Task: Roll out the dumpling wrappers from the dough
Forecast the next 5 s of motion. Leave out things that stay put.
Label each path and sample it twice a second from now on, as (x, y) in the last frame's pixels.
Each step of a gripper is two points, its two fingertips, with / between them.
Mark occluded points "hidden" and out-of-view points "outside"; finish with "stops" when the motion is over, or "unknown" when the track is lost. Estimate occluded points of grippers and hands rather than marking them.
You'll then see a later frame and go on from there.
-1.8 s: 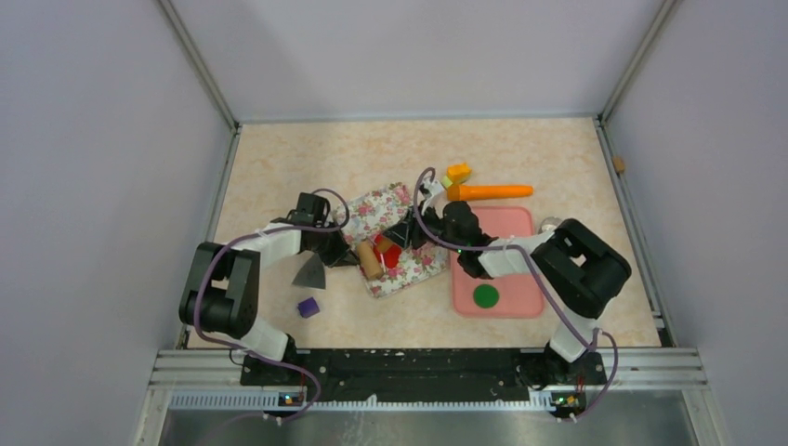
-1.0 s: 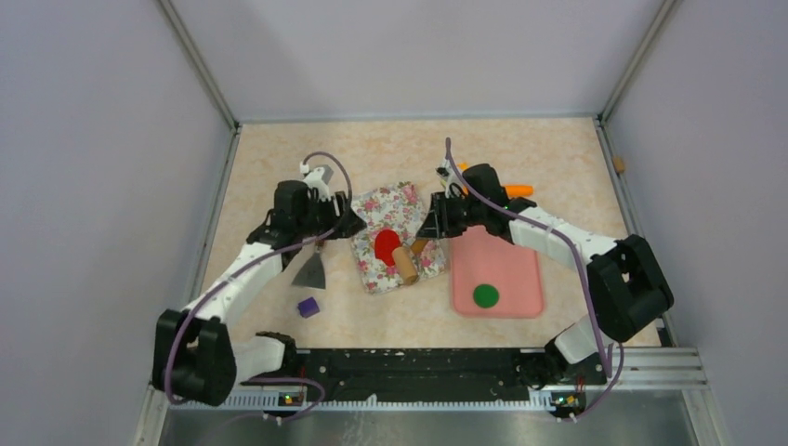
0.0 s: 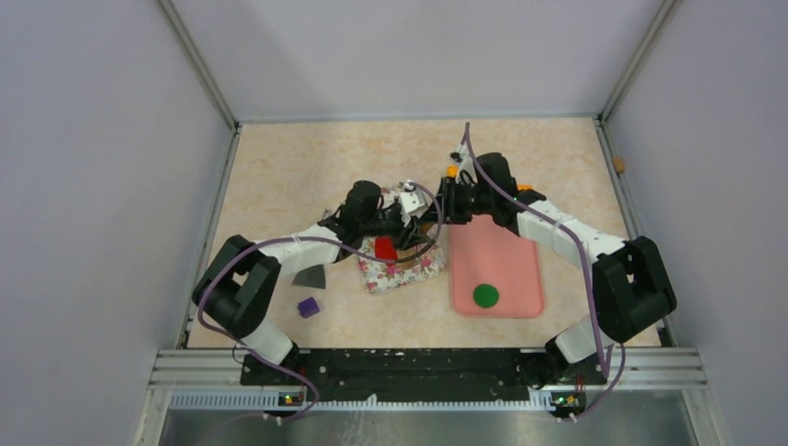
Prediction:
wooden dough roller: (415, 241) (414, 244) (408, 248) (405, 248) (409, 246) (422, 243) (430, 236) (423, 226) (418, 225) (426, 230) (435, 230)
red dough: (387, 249) (387, 249) (387, 249) (387, 248) (391, 245) (394, 241) stops
robot's left gripper: (427, 229)/(430, 239) (427, 233)/(429, 242) (420, 238)/(422, 248) (416, 238)/(418, 248) (420, 233)/(422, 242) (436, 232)/(438, 242) (446, 229)/(448, 238) (430, 213)/(433, 222) (422, 217)/(426, 225) (437, 217)/(440, 226) (445, 217)/(449, 225)
robot's right gripper: (423, 218)/(430, 218) (426, 226)/(435, 226) (422, 230)/(433, 229) (422, 231)/(428, 231) (427, 229)/(433, 228) (441, 230)/(448, 228) (448, 223)/(455, 221) (433, 207)/(440, 205) (427, 210)/(433, 208) (439, 211)/(446, 209) (444, 209)/(451, 206)

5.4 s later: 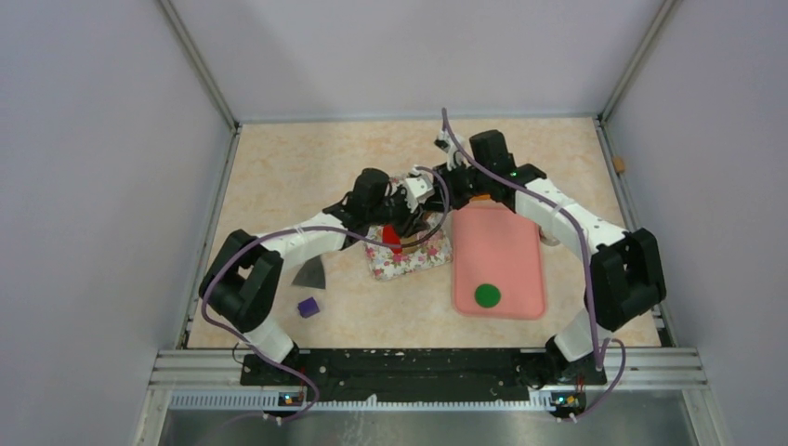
wooden dough roller: (420, 225) (412, 240) (425, 235) (434, 228) (427, 219) (415, 219) (400, 224) (393, 226) (403, 214) (404, 221) (405, 230)
robot's left gripper: (423, 216)/(428, 225) (418, 227)/(422, 236) (436, 220)/(440, 229) (443, 215)/(448, 223) (430, 200)/(435, 208) (416, 204)/(422, 211) (398, 209)/(405, 215) (389, 217)/(396, 223) (404, 198)/(411, 203) (416, 212)/(422, 218) (406, 217)/(413, 223)
robot's right gripper: (424, 208)/(430, 204) (420, 223)/(426, 218) (438, 216)/(445, 211) (442, 208)/(449, 204) (429, 191)/(436, 188) (417, 195)/(423, 192) (400, 200)/(406, 197) (389, 205)/(395, 203) (401, 181)/(407, 178) (415, 201)/(421, 198) (407, 208)/(411, 203)

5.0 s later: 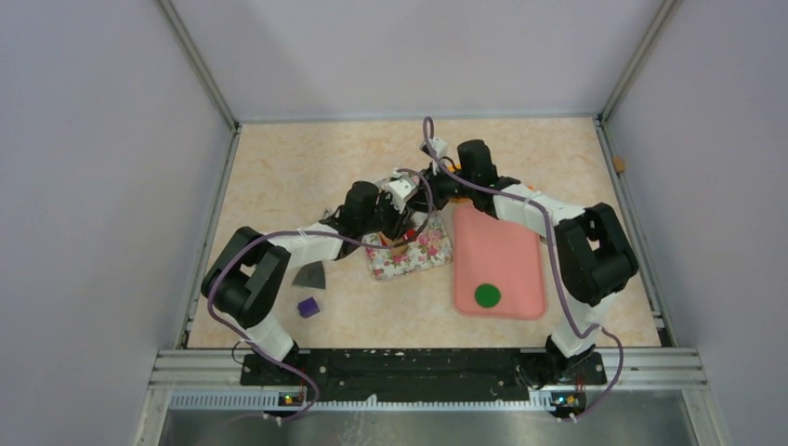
wooden dough roller: (405, 230) (395, 241) (398, 233) (405, 222) (415, 215) (426, 212) (418, 223) (414, 231) (424, 221) (434, 216) (442, 213)
red dough: (400, 237) (400, 237) (399, 237) (398, 237) (397, 235) (397, 235) (396, 235) (398, 234) (405, 225) (415, 219) (422, 216)
floral tray: (401, 225) (401, 225) (401, 225) (401, 225) (401, 225) (401, 225) (402, 225) (404, 224) (414, 214) (423, 207) (429, 205)
robot's left gripper: (406, 217)/(413, 224) (394, 227)/(401, 234) (394, 209)/(401, 216) (406, 209)/(414, 214) (418, 200)/(425, 206) (431, 195)/(438, 201) (418, 212)/(424, 220) (417, 218)/(422, 226) (428, 207)/(434, 214) (438, 201)/(443, 209) (449, 197)/(455, 205)
robot's right gripper: (406, 208)/(411, 203) (395, 217)/(399, 213) (394, 198)/(398, 194) (406, 196)/(411, 193) (415, 189)/(421, 185) (428, 185)/(435, 180) (416, 203)/(422, 198) (413, 209)/(420, 204) (424, 198)/(431, 193) (433, 192)/(440, 187) (446, 188)/(453, 184)

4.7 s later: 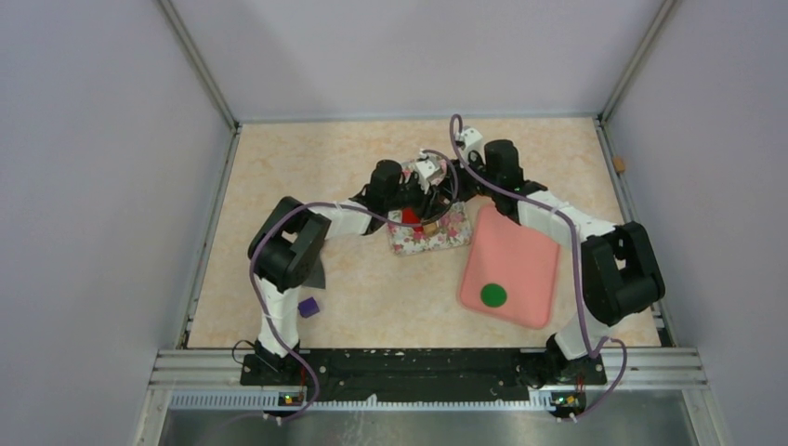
wooden dough roller: (438, 214) (444, 212) (451, 204) (458, 196) (457, 222) (438, 229) (418, 236) (416, 234) (416, 231) (408, 226) (403, 224)
red dough: (419, 217) (425, 214) (425, 213) (426, 212) (395, 242) (392, 245) stops
floral tray: (426, 206) (431, 205) (431, 205) (431, 205) (401, 233) (399, 236) stops
robot's left gripper: (443, 199)/(448, 207) (443, 197)/(453, 206) (388, 200)/(402, 201) (388, 209)/(394, 207) (360, 238)/(360, 238) (350, 224)/(367, 225) (410, 222)/(420, 237) (420, 220)/(423, 226) (417, 219)/(422, 225) (407, 215)/(412, 221) (400, 204)/(406, 211)
robot's right gripper: (438, 190)/(445, 186) (448, 190)/(455, 186) (450, 196)/(457, 193) (466, 167)/(473, 162) (461, 198)/(469, 195) (430, 209)/(436, 206) (420, 210)/(426, 209) (420, 209)/(425, 208) (418, 209)/(423, 207) (408, 205)/(413, 202) (401, 194)/(406, 191)

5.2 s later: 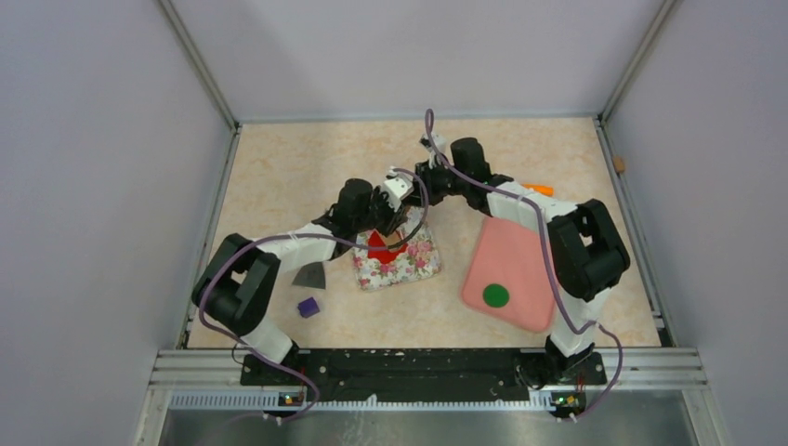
wooden dough roller: (401, 224) (408, 218) (418, 216) (410, 225) (403, 240) (417, 234) (423, 227) (415, 223) (407, 219) (394, 223) (391, 205)
robot's left gripper: (399, 211)/(405, 216) (408, 206)/(414, 211) (421, 203)/(426, 209) (405, 209)/(410, 216) (400, 232)/(405, 239) (420, 222)/(424, 229) (434, 214)/(438, 221) (393, 209)/(405, 225) (360, 221)/(375, 237) (339, 213)/(355, 211) (362, 189)/(376, 209)
robot's right gripper: (400, 200)/(406, 198) (408, 195)/(414, 192) (417, 193)/(423, 189) (402, 199)/(408, 195) (401, 225)/(406, 220) (420, 215)/(426, 211) (432, 206)/(438, 202) (422, 200)/(427, 194) (411, 205)/(414, 196) (407, 228)/(403, 217) (396, 179)/(402, 173)

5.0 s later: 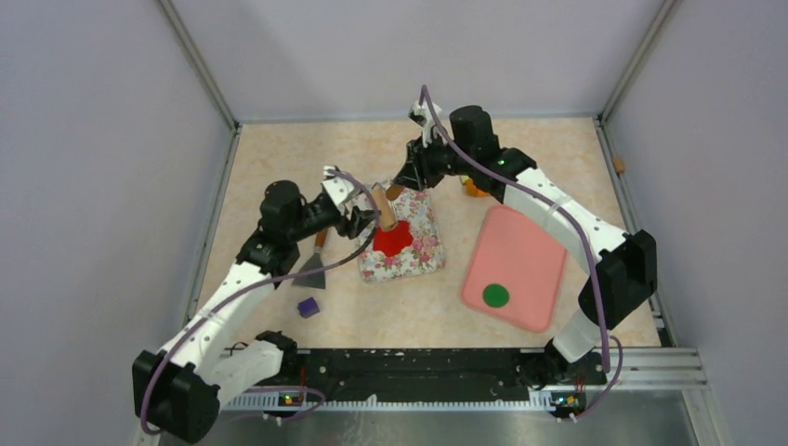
wooden dough roller: (390, 203) (391, 202) (393, 197) (396, 209) (395, 216) (391, 222) (393, 229) (393, 233) (389, 233) (399, 229) (419, 224)
robot's left gripper: (367, 191)/(381, 211) (392, 197)/(401, 212) (398, 192)/(398, 192) (392, 191)/(406, 207) (412, 197)/(415, 204) (403, 202)/(405, 210) (411, 222)/(411, 229) (413, 225)/(412, 233) (414, 226)/(414, 234) (414, 217)/(416, 228) (415, 215)/(418, 228)
robot's right gripper: (395, 179)/(401, 174) (398, 174)/(405, 170) (407, 176)/(414, 172) (410, 188)/(416, 185) (410, 191)/(416, 188) (441, 187)/(447, 167) (432, 220)/(425, 189) (422, 222)/(414, 203) (424, 223)/(419, 211) (424, 221)/(422, 210) (426, 215)/(427, 204)

